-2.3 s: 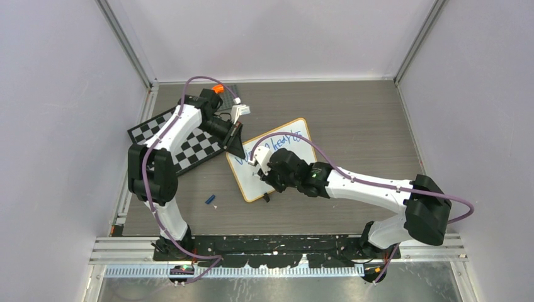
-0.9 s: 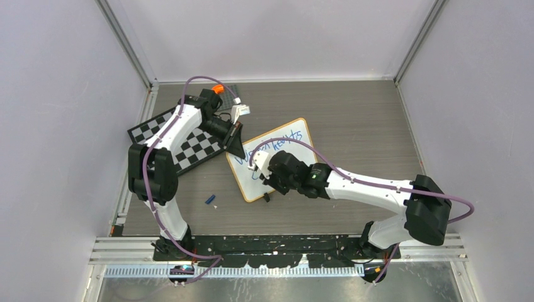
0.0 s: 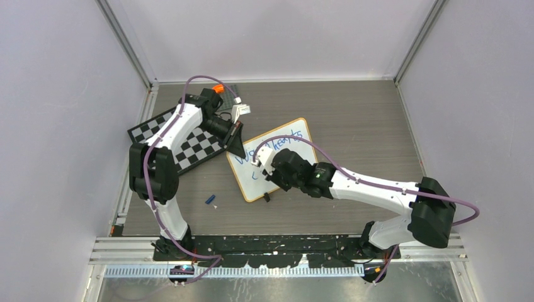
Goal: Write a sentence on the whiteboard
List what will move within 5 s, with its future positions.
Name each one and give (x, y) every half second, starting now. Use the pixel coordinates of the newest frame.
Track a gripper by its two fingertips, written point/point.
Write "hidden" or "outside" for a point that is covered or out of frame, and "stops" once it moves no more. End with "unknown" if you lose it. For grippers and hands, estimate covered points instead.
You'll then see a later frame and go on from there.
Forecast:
robot's right gripper: (274, 178)/(276, 175) (273, 178)/(274, 175) (273, 179)/(274, 177) (277, 180)/(278, 178) (277, 178)/(279, 175) (274, 177)/(275, 174) (275, 177)/(276, 174) (284, 173)/(286, 170) (283, 177)/(285, 175) (280, 177)/(282, 175) (278, 173)/(279, 171)

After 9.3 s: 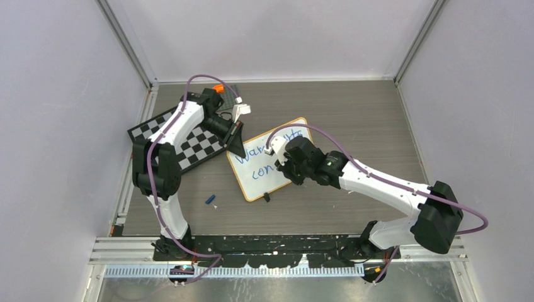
white marker pen: (282, 170) (282, 169) (281, 171) (281, 167) (283, 164) (284, 168) (290, 166) stops
robot's right gripper: (286, 175)/(288, 172) (285, 170)/(287, 168) (288, 175)/(289, 173) (286, 171)/(288, 168) (288, 168)/(290, 166) (290, 174)/(292, 172) (293, 170)/(295, 168) (292, 171)/(294, 169) (296, 168)/(298, 166) (293, 165)/(295, 162) (293, 170)/(294, 168)

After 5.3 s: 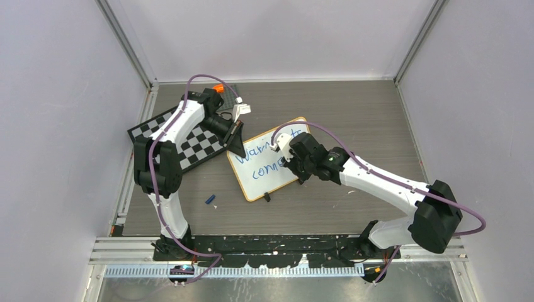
white marker pen: (288, 166) (292, 163) (293, 158) (293, 157) (293, 161) (296, 159) (295, 157) (297, 155) stops
robot's right gripper: (295, 171)/(297, 169) (300, 167)/(302, 165) (300, 162)/(302, 160) (297, 164)/(299, 162) (300, 169)/(302, 167) (304, 167)/(305, 165) (302, 164)/(304, 161) (305, 161)/(307, 158) (304, 158)/(306, 156) (302, 156)/(304, 154) (306, 166)/(308, 164)

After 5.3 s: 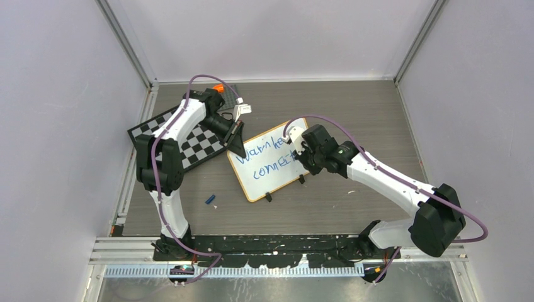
white marker pen: (300, 157) (302, 154) (303, 154) (303, 154) (306, 151) (311, 149) (316, 147) (317, 147) (317, 147) (317, 148) (314, 151)
robot's left gripper: (246, 156)/(247, 156) (246, 156)/(247, 156) (248, 155)/(248, 155) (248, 155)/(249, 155) (248, 144)/(253, 148) (206, 128)/(216, 133) (197, 195)/(206, 201) (205, 195)/(212, 204) (205, 199)/(207, 204) (206, 198)/(207, 200) (211, 184)/(212, 187)
robot's right gripper: (307, 166)/(309, 164) (307, 160)/(309, 158) (310, 161)/(312, 158) (311, 161)/(313, 159) (309, 159)/(311, 157) (313, 153)/(315, 150) (318, 152)/(321, 150) (318, 152)/(321, 150) (318, 152)/(321, 150) (318, 152)/(321, 150) (314, 155)/(317, 153)

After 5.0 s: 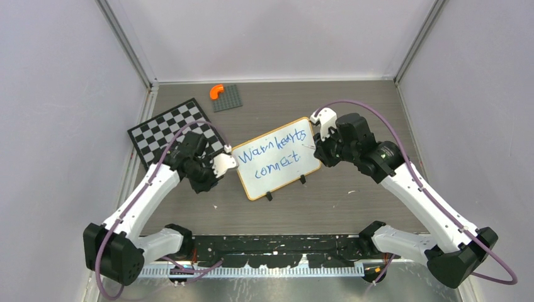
white marker pen: (315, 149) (298, 162) (291, 168) (287, 171) (285, 173) (285, 174) (283, 176) (281, 177) (281, 176) (281, 171) (282, 163)
blue marker cap: hidden (258, 174) (257, 177) (258, 179) (259, 180) (260, 180) (261, 181) (264, 182) (266, 181) (266, 176) (267, 167)
robot's left gripper: (208, 187)/(209, 189) (250, 176)/(250, 179) (252, 178)/(253, 181) (253, 180)/(253, 183) (254, 181)/(254, 184) (255, 180)/(255, 183) (257, 183)/(257, 186) (262, 181)/(262, 184) (262, 182)/(263, 184) (261, 182)/(261, 185) (262, 168)/(263, 170)
robot's right gripper: (316, 154)/(318, 152) (295, 167)/(297, 166) (288, 174)/(289, 173) (287, 178)/(288, 177) (286, 179)/(287, 178) (286, 181)/(287, 180) (286, 183)/(287, 181) (282, 184)/(283, 182) (282, 184)/(283, 183) (280, 185)/(281, 183) (282, 173)/(283, 172)

